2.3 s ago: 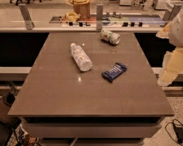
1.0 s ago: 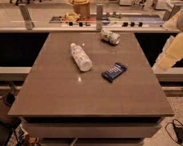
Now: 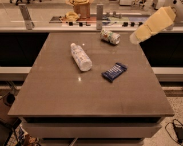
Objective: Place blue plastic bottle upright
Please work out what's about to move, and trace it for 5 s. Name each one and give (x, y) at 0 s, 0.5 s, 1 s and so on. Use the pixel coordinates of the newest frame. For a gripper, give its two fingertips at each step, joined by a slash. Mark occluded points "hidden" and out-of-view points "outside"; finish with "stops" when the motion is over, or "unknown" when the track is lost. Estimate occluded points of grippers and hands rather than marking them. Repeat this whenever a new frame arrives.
robot gripper with yellow fingers: (132, 41)/(159, 22) (118, 34)/(152, 22) (103, 27)/(145, 22) (93, 30)/(133, 29) (86, 31)/(127, 29) (80, 34)/(122, 31) (74, 40)/(115, 36) (67, 48)/(107, 42) (60, 54)/(98, 45) (55, 59)/(92, 48) (56, 60)/(90, 49)

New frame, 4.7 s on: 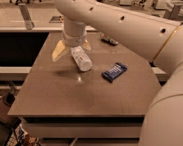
clear plastic bottle with blue label: (81, 58) (81, 58) (82, 57) (83, 57) (84, 56) (84, 56) (84, 56) (86, 55) (90, 54) (93, 48) (96, 43)
robot gripper with yellow fingers: (54, 60)/(90, 49) (57, 60)/(90, 48) (62, 61)/(90, 50) (69, 61)/(90, 52) (76, 62)/(90, 54) (76, 62)/(89, 54) (76, 62)/(89, 54) (79, 61)/(92, 54) (82, 58)/(96, 52) (84, 51)/(96, 46) (87, 45)/(98, 40)

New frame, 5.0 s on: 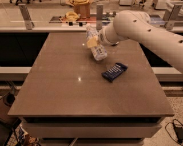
clear plastic bottle with blue label: (96, 43) (97, 42) (96, 38) (94, 33) (92, 31) (89, 29) (86, 30) (85, 31) (85, 32) (86, 34) (87, 35)
robot gripper with yellow fingers: (87, 45)/(98, 40) (88, 44)/(98, 38) (88, 41)/(97, 35) (85, 37)/(95, 31) (83, 35)/(92, 28) (80, 33)/(90, 26) (78, 35)/(87, 28) (77, 37)/(87, 29) (78, 38)/(87, 30) (78, 39)/(87, 31) (79, 41)/(89, 32)

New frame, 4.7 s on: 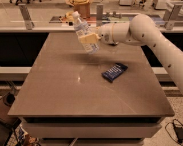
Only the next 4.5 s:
clear plastic bottle with blue label: (86, 34) (87, 36) (89, 38) (91, 39) (93, 40) (95, 40) (96, 40) stops
robot gripper with yellow fingers: (78, 39)/(88, 31) (80, 41)/(89, 33) (82, 43)/(91, 34) (84, 44)/(93, 36) (86, 45)/(95, 37) (88, 45)/(97, 37) (89, 45)/(99, 37) stops

